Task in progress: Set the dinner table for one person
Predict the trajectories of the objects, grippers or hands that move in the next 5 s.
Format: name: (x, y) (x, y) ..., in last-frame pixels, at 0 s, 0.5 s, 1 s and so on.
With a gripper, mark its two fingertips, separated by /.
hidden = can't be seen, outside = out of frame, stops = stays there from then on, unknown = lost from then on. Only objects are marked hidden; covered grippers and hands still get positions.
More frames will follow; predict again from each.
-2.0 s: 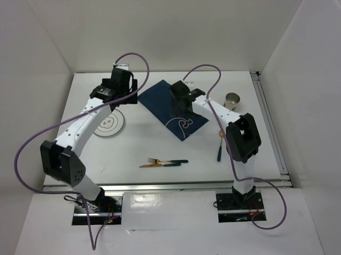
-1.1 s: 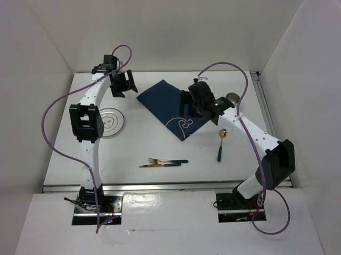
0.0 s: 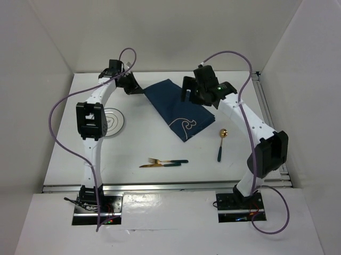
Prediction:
navy cloth placemat: (179, 109) (177, 110) (177, 110) (180, 110) (171, 103) (158, 127) (154, 132) (153, 132) (154, 132) (156, 130) (172, 102)
robot's left gripper: (144, 92)/(144, 92) (150, 103)/(150, 103) (138, 97)/(147, 91) (142, 101)/(146, 99) (146, 79)/(146, 79) (163, 128)/(167, 128) (134, 118)/(141, 116) (122, 141)/(133, 132) (130, 137)/(136, 132) (133, 124)/(133, 124) (124, 77)/(124, 77)
robot's right gripper: (181, 99)/(198, 102) (178, 101)/(195, 104) (179, 103)/(196, 107) (183, 104)/(199, 108) (186, 103)/(203, 107) (199, 108)/(214, 115) (177, 120)/(192, 122) (163, 114)/(176, 115) (158, 118)/(168, 119) (164, 119)/(164, 119) (177, 78)/(177, 78)

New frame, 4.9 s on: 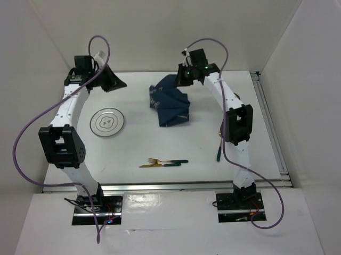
navy cloth placemat: (170, 102) (177, 103) (165, 92) (172, 101) (168, 106) (168, 110) (168, 110) (164, 96) (159, 78) (163, 116) (165, 101)
robot's left gripper: (126, 85)/(126, 85) (144, 108)/(144, 108) (146, 115)/(148, 113) (138, 121)/(145, 114) (138, 119)/(146, 111) (144, 110)/(153, 102) (144, 116)/(155, 108) (153, 118)/(153, 118) (142, 79)/(142, 79) (140, 123)/(140, 123) (141, 91)/(141, 91)
robot's right gripper: (173, 86)/(173, 86) (174, 91)/(174, 91) (172, 83)/(172, 83) (174, 90)/(174, 90) (173, 93)/(173, 93) (169, 96)/(169, 96) (168, 98)/(168, 98) (168, 98)/(168, 98) (177, 76)/(177, 76) (197, 132)/(197, 132) (196, 105)/(196, 105)

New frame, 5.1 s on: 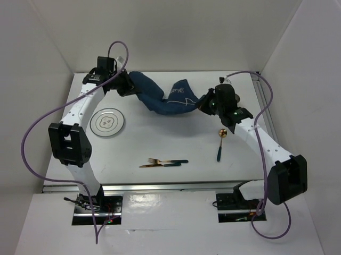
navy cloth placemat: (165, 97) (172, 125) (172, 125) (171, 123) (168, 121) (166, 122) (166, 123) stops
robot's left gripper: (140, 92)/(140, 92) (125, 114)/(136, 108) (140, 127)/(140, 127) (137, 138)/(137, 138) (131, 134)/(131, 134) (130, 138)/(130, 138) (129, 140)/(129, 140) (129, 139)/(129, 139) (108, 119)/(122, 114) (95, 143)/(105, 131) (101, 136)/(105, 127)
robot's right gripper: (197, 105)/(197, 105) (199, 130)/(211, 136) (197, 130)/(197, 130) (191, 135)/(191, 135) (186, 132)/(186, 132) (186, 132)/(186, 132) (186, 133)/(186, 133) (188, 135)/(188, 135) (180, 114)/(190, 115) (185, 124)/(198, 126) (186, 123)/(199, 125)

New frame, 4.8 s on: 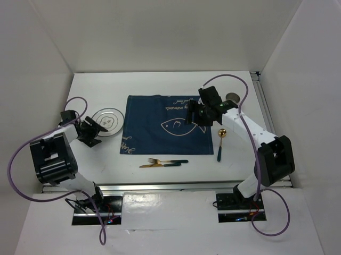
white patterned plate: (107, 122) (109, 116) (114, 101) (150, 112) (166, 121) stops
metal cup: (232, 102) (232, 102) (232, 102) hidden hidden hidden (232, 102) (232, 102) (226, 96) (209, 95) (196, 98)
robot's left gripper: (100, 141)/(106, 130) (103, 128)/(103, 128) (93, 102)/(93, 102) (140, 116)/(140, 116) (152, 124)/(152, 124) (153, 123)/(153, 123) (144, 128)/(156, 123) (128, 99)/(143, 97) (124, 106)/(137, 104) (121, 106)/(129, 104) (123, 110)/(128, 109)
robot's right gripper: (185, 123)/(198, 125) (187, 124)/(200, 125) (188, 123)/(200, 125) (200, 115)/(212, 118) (209, 117)/(221, 120) (212, 117)/(226, 121) (229, 101)/(241, 108) (232, 98)/(241, 105) (236, 102)/(236, 102) (209, 92)/(209, 92) (200, 99)/(202, 100)

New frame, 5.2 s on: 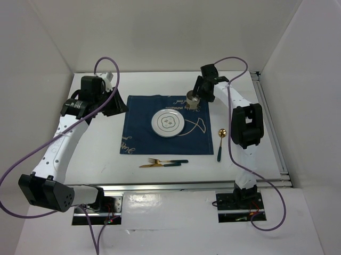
gold spoon with dark handle: (221, 145) (221, 145) (221, 144) (221, 138) (194, 127) (191, 131) stops
robot's right gripper: (194, 96)/(205, 100) (217, 111)/(230, 117) (216, 152)/(224, 157) (218, 150)/(220, 151) (192, 138)/(195, 139) (189, 140)/(193, 141) (181, 136)/(191, 135) (169, 171)/(177, 164) (169, 171)/(175, 165) (165, 169)/(171, 163) (164, 167)/(170, 161)

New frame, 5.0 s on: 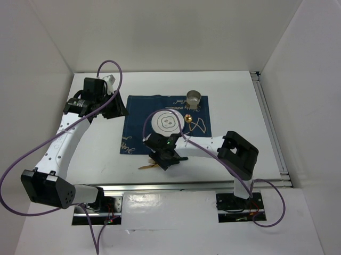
gold knife with dark handle: (159, 165) (157, 165) (156, 168) (154, 158) (177, 137) (201, 128) stops
robot's left gripper: (122, 114)/(128, 113) (121, 114)/(127, 113) (121, 114)/(127, 113) (117, 112)/(123, 110) (116, 110)/(125, 107) (125, 123)/(134, 121) (127, 127)/(141, 123) (120, 114)/(136, 109) (114, 113)/(131, 107) (114, 113)/(131, 108) (109, 103)/(125, 97)
robot's right gripper: (164, 167)/(170, 161) (163, 173)/(167, 168) (164, 172)/(164, 172) (159, 169)/(160, 167) (186, 138)/(188, 138) (199, 132)/(201, 132) (198, 137)/(205, 136) (175, 152)/(184, 146) (174, 163)/(179, 156) (173, 165)/(177, 159) (171, 169)/(172, 167)

